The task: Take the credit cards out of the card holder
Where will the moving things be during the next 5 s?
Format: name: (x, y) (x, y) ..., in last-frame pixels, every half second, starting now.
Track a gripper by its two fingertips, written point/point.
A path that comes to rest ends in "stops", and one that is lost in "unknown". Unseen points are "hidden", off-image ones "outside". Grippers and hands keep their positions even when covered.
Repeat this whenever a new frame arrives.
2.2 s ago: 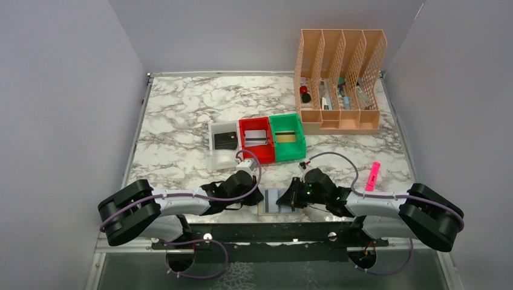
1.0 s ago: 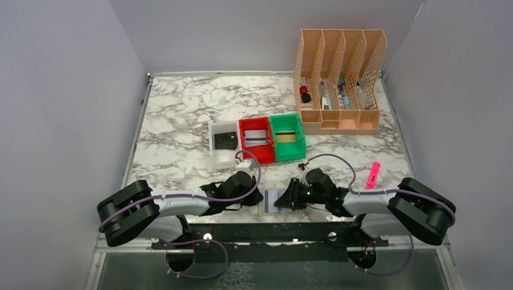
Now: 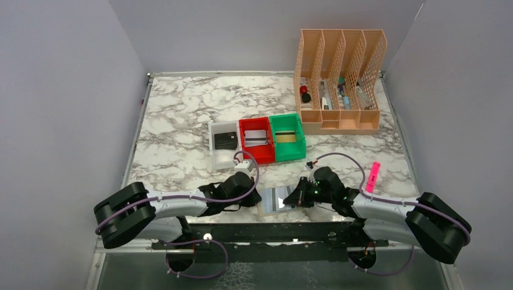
grey striped credit card: (285, 197) (284, 197) (283, 196) (283, 196) (284, 196) (284, 195) (284, 195) (284, 195) (283, 194) (284, 186) (277, 159)
robot's left gripper: (260, 198)/(261, 199) (253, 197)/(258, 198) (268, 192)/(274, 193) (273, 202)/(275, 202) (273, 204)/(274, 204) (264, 202)/(269, 202) (270, 200)/(272, 201) (270, 201)/(272, 201) (269, 201)/(271, 201) (256, 194)/(264, 196) (224, 159)/(246, 159)
robot's right gripper: (284, 201)/(284, 201) (285, 202)/(285, 202) (282, 201)/(282, 201) (281, 201)/(282, 201) (278, 200)/(279, 201) (279, 200)/(279, 200) (278, 200)/(279, 200) (277, 200)/(279, 200) (279, 198)/(279, 198) (285, 187)/(285, 187) (279, 161)/(279, 161)

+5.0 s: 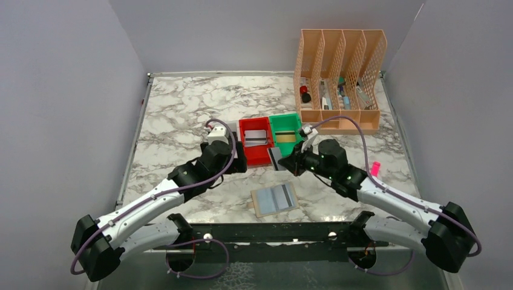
grey striped credit card: (277, 159) (260, 138) hidden hidden hidden hidden (256, 138) stops
robot's left gripper: (224, 159)/(246, 159) (203, 158)/(228, 158) (188, 155)/(212, 151) (187, 155)/(211, 150) (187, 155)/(211, 151) (189, 156)/(213, 152) (195, 154)/(218, 152) (195, 156)/(219, 153) (195, 155)/(219, 152) (195, 155)/(219, 153) (219, 157)/(238, 157)
robot's right gripper: (279, 161)/(279, 161) (263, 139)/(263, 139) (259, 135)/(259, 135) (258, 132)/(258, 132) (258, 133)/(258, 129) (256, 138)/(258, 127) (267, 162)/(277, 155) (280, 192)/(289, 189) (284, 197)/(293, 195) (285, 194)/(287, 194) (280, 195)/(287, 193)

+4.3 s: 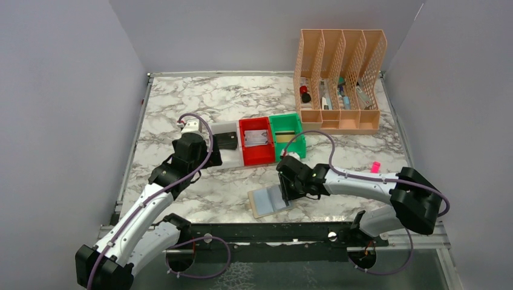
robot's left gripper: (195, 155)/(219, 153) (199, 156)/(222, 154) (244, 177)/(260, 181) (242, 190)/(255, 193) (246, 195)/(255, 197) (250, 192)/(254, 193) (250, 180)/(259, 182) (260, 184)/(270, 187) (268, 193)/(274, 195) (265, 199)/(272, 200) (268, 200)/(274, 202)

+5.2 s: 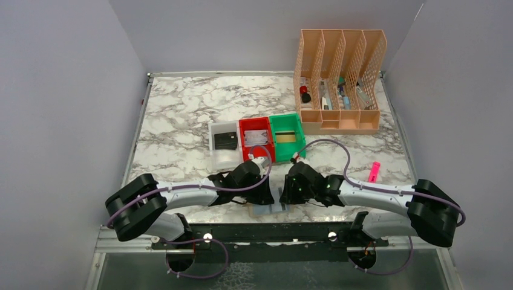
grey striped credit card: (277, 200) (275, 201) (273, 201) (272, 201) (270, 201) (269, 201) stops
robot's left gripper: (268, 201)/(274, 202) (268, 202)/(272, 203) (268, 202)/(269, 202) (267, 201)/(267, 201) (266, 201)/(267, 201) (265, 202)/(266, 201) (264, 201)/(264, 201) (259, 200)/(259, 200) (259, 199)/(259, 199) (260, 198)/(260, 198) (261, 199)/(263, 199)
robot's right gripper: (281, 200)/(285, 200) (278, 200)/(282, 200) (278, 201)/(281, 200) (277, 200)/(280, 200) (276, 200)/(279, 200) (275, 200)/(278, 200) (275, 200)/(278, 200) (275, 199)/(278, 199) (270, 195)/(275, 194) stops

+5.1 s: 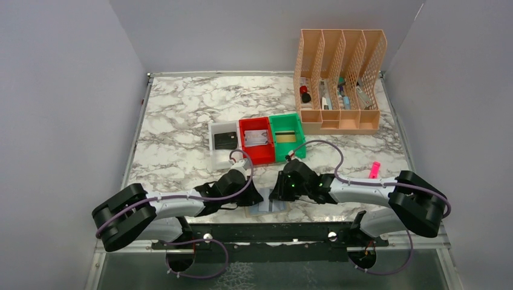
robot's left gripper: (261, 199)/(263, 199) (258, 200)/(262, 199) (259, 200)/(262, 199) (258, 199)/(260, 198) (257, 201)/(259, 200) (258, 200)/(258, 200) (258, 200)/(258, 200) (255, 198)/(255, 198) (252, 198)/(252, 198) (253, 198)/(253, 198) (256, 197)/(257, 197)
robot's right gripper: (270, 198)/(274, 198) (269, 197)/(272, 197) (269, 198)/(272, 198) (267, 197)/(270, 197) (267, 197)/(270, 198) (267, 197)/(270, 198) (268, 197)/(271, 197) (271, 196)/(274, 197) (266, 198)/(270, 198) (259, 203)/(265, 202) (258, 203)/(264, 204)

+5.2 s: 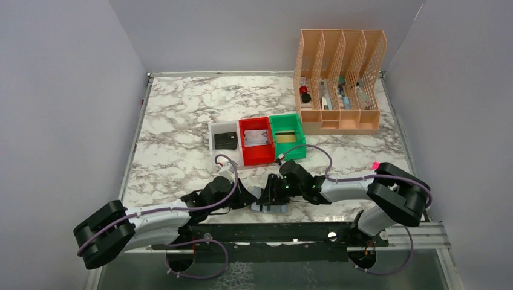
grey striped credit card: (257, 199) (254, 185) (251, 171) (260, 171) (260, 173) (260, 174) (263, 157) (264, 138) (253, 137) hidden hidden
robot's left gripper: (257, 199)/(257, 199) (255, 184)/(255, 184) (250, 171)/(250, 171) (258, 172)/(258, 172) (257, 173)/(257, 173) (254, 173)/(257, 173) (235, 164)/(251, 161) (200, 151)/(224, 149) (192, 152)/(216, 151) (187, 151)/(213, 149) (187, 151)/(213, 149)
robot's right gripper: (258, 203)/(264, 204) (260, 189)/(269, 190) (272, 171)/(281, 173) (261, 176)/(265, 177) (263, 174)/(264, 174) (264, 174)/(264, 174) (270, 161)/(270, 161) (266, 137)/(266, 137) (254, 133)/(254, 133) stops

